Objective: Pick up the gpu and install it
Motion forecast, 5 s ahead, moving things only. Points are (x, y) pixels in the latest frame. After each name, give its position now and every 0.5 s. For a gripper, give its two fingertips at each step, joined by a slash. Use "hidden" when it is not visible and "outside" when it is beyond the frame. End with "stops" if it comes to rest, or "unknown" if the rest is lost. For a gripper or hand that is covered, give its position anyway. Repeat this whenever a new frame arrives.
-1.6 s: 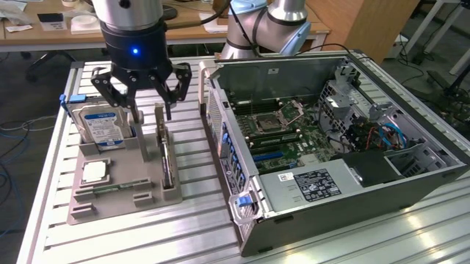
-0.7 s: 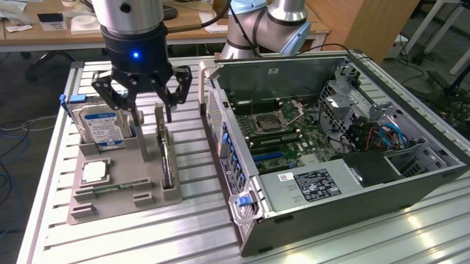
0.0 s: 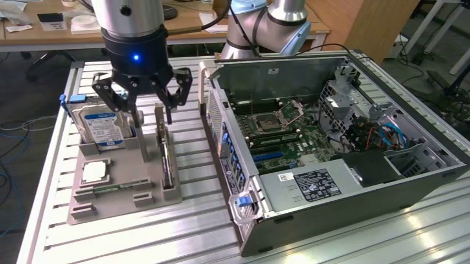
two-finger robot gripper: (137, 127)/(170, 124) (138, 128)/(170, 125) (138, 129)/(170, 127) (139, 131)/(170, 128) (139, 132)/(170, 129) (140, 133)/(171, 130) (140, 134)/(171, 131) (141, 135)/(172, 132) (142, 137)/(173, 134) (143, 140)/(174, 137) (144, 142)/(175, 139)

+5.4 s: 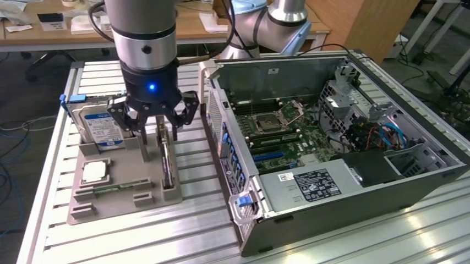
two-finger robot gripper: (145, 144)/(175, 141) (146, 147)/(176, 143) (147, 149)/(177, 146) (148, 152)/(177, 148) (149, 154)/(178, 151) (150, 156)/(178, 153) (150, 158)/(178, 154) (151, 160)/(178, 156) (152, 162)/(178, 158) (153, 164)/(179, 161) (153, 166)/(179, 162)

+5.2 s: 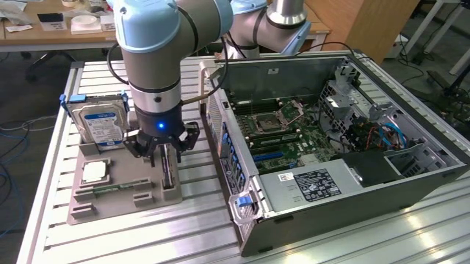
graphics card: (166, 158) (166, 158) (166, 158) (166, 158) (166, 158) (165, 155) (165, 153) (165, 151) (164, 149) stops
two-finger robot gripper: (154, 166)/(179, 163) (158, 166)/(175, 164) (161, 166)/(172, 165) (161, 166)/(172, 165) (161, 166)/(172, 164) (160, 162)/(172, 160) (159, 160)/(171, 158) (159, 157)/(171, 156) (159, 155)/(171, 153) stops

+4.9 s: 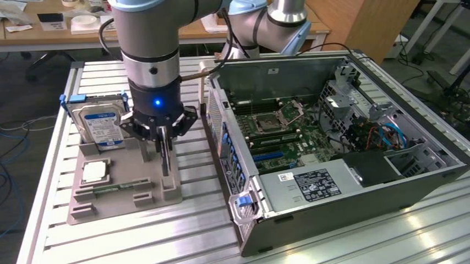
graphics card: (164, 147) (164, 146) (163, 144) (163, 141) (163, 140) (163, 138) (163, 137) (162, 136) stops
two-finger robot gripper: (159, 153)/(170, 150) (158, 151)/(170, 149) (158, 149)/(170, 147) (157, 146)/(170, 144) (157, 145)/(169, 143) (157, 143)/(169, 141) (157, 142)/(169, 140) (156, 141)/(169, 139) stops

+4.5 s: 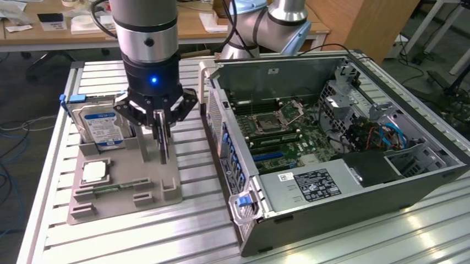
graphics card: (162, 134) (162, 133) (162, 132) (162, 131) (161, 130) (161, 129) (161, 128) (161, 126) (160, 125) stops
two-finger robot gripper: (156, 139)/(169, 137) (156, 138)/(169, 136) (156, 137)/(169, 135) (155, 136)/(168, 134) (155, 135)/(168, 133) (155, 133)/(168, 132) (155, 133)/(168, 131) (154, 131)/(167, 130) (154, 130)/(167, 129) stops

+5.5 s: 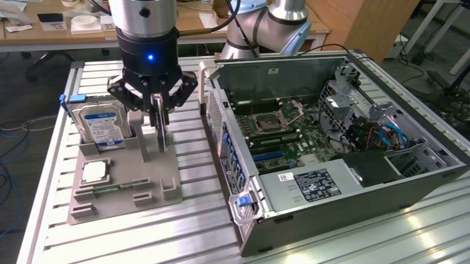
graphics card: (159, 121) (159, 119) (159, 116) (159, 114) (158, 111) (158, 109) (157, 107) (157, 105) (157, 102) (156, 99) (156, 95)
two-finger robot gripper: (153, 126)/(167, 125) (152, 124)/(166, 122) (152, 122)/(166, 120) (151, 119)/(166, 118) (151, 116)/(166, 115) (150, 114)/(165, 113) (150, 113)/(165, 111) (150, 110)/(164, 109) (149, 107)/(164, 106) (149, 104)/(164, 103) (148, 101)/(164, 100)

